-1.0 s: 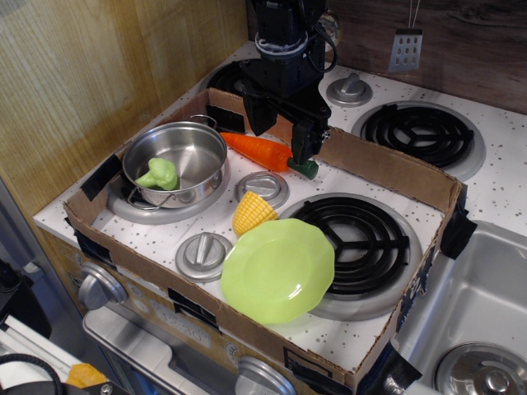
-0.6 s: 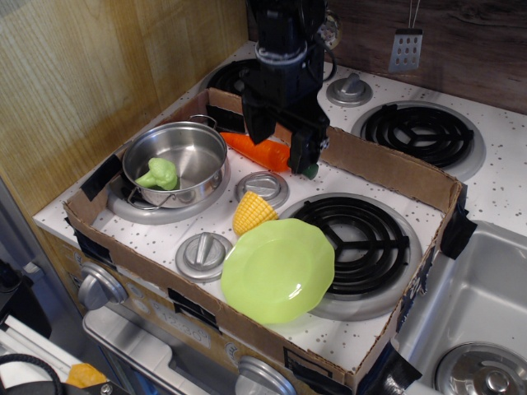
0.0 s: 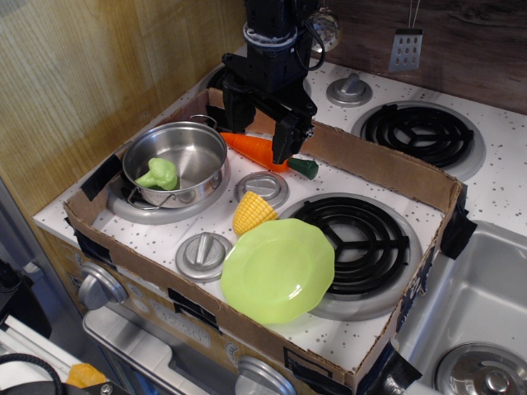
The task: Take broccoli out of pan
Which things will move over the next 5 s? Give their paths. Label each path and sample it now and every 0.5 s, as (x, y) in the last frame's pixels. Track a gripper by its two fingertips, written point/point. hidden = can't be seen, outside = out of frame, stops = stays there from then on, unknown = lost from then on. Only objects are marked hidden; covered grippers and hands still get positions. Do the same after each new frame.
green toy broccoli: (159, 174) (159, 174) (159, 174) (158, 175) (154, 180) (153, 180) (155, 158) (190, 117) (275, 128) (321, 165) (339, 194)
black robot gripper: (236, 133)/(278, 163) (181, 134)/(222, 166) (138, 138)/(177, 171) (134, 154)/(168, 188) (140, 177)/(171, 203) (145, 180)/(166, 200) (147, 160)/(170, 180) (177, 118)/(210, 142) (254, 128)/(298, 154) (300, 166)/(343, 189) (319, 195)/(360, 215)

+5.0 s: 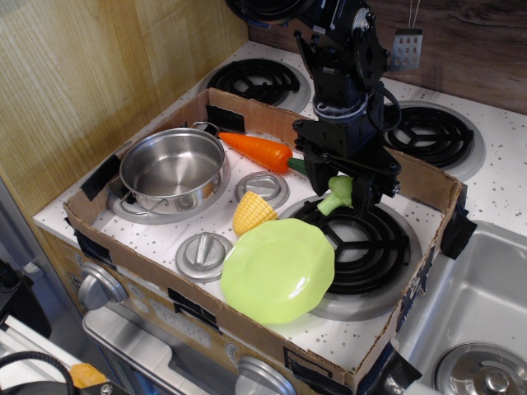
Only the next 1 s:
light green plate: (278, 271) (277, 276) (277, 284)
black robot gripper: (319, 195)/(360, 215) (307, 170)/(357, 200) (306, 134)/(357, 169)

